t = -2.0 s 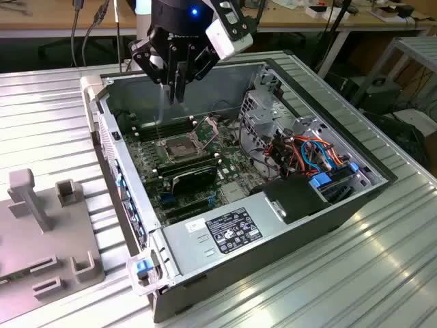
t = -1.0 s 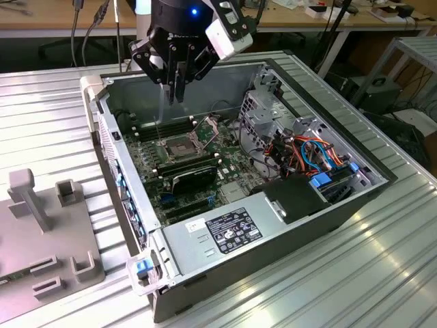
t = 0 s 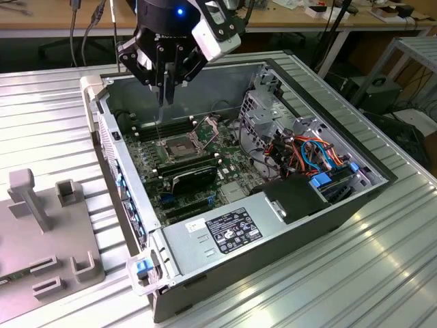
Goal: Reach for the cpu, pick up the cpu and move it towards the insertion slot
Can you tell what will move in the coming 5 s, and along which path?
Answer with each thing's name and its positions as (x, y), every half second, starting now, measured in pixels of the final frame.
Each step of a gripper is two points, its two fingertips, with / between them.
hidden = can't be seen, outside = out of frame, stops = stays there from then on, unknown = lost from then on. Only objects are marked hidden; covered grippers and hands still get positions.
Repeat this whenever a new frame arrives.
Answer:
gripper: (169, 106)/(161, 107) (164, 107)/(156, 108) (162, 107)/(154, 108) (161, 107)/(153, 108) (160, 107)/(151, 108) (158, 108)/(150, 109) (157, 108)/(149, 109) (156, 108)/(147, 109) (154, 108)/(146, 109) stops

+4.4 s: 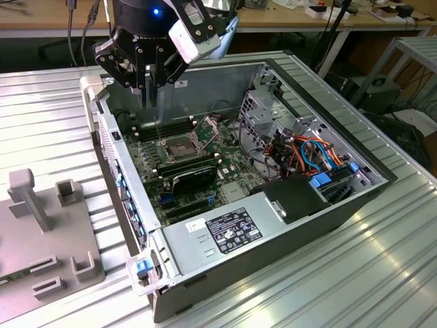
gripper: (153, 108)/(145, 109) (152, 109)/(143, 110) (151, 109)/(142, 110) (149, 109)/(141, 110) (148, 109)/(140, 110) (147, 109)/(139, 110) (146, 110)/(138, 111) (146, 110)/(137, 111) (144, 110)/(136, 111) (141, 111)/(132, 112) (132, 112)/(123, 113)

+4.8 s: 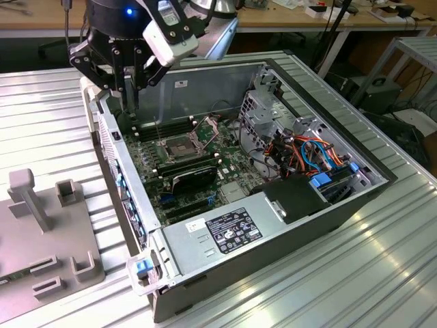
gripper: (135, 111)/(127, 112) (126, 113)/(117, 114) (119, 114)/(110, 115) (113, 115)/(104, 116) (109, 116)/(99, 117) (109, 116)/(99, 117) (108, 116)/(99, 117) (105, 116)/(95, 118) (101, 117)/(91, 118) (96, 118)/(86, 119) (92, 118)/(82, 120)

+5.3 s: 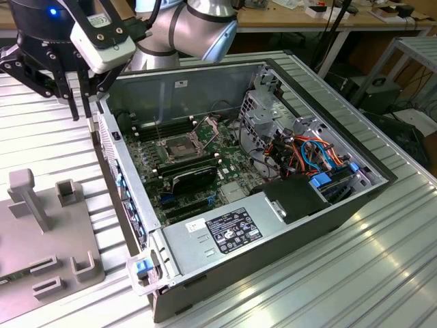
gripper: (89, 119)/(79, 120) (85, 120)/(75, 121) (79, 120)/(69, 122) (74, 121)/(64, 123) (66, 123)/(55, 124) (58, 124)/(47, 125) (49, 125)/(38, 127) (38, 127)/(26, 129) (37, 127)/(25, 129) (37, 127)/(25, 129) (33, 128)/(21, 129)

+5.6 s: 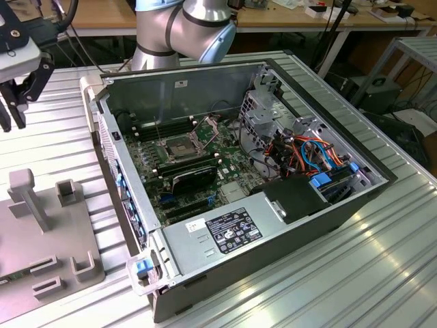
gripper: (25, 129)/(13, 131) (17, 131)/(5, 132) (4, 133)/outside outside outside outside outside outside outside outside outside

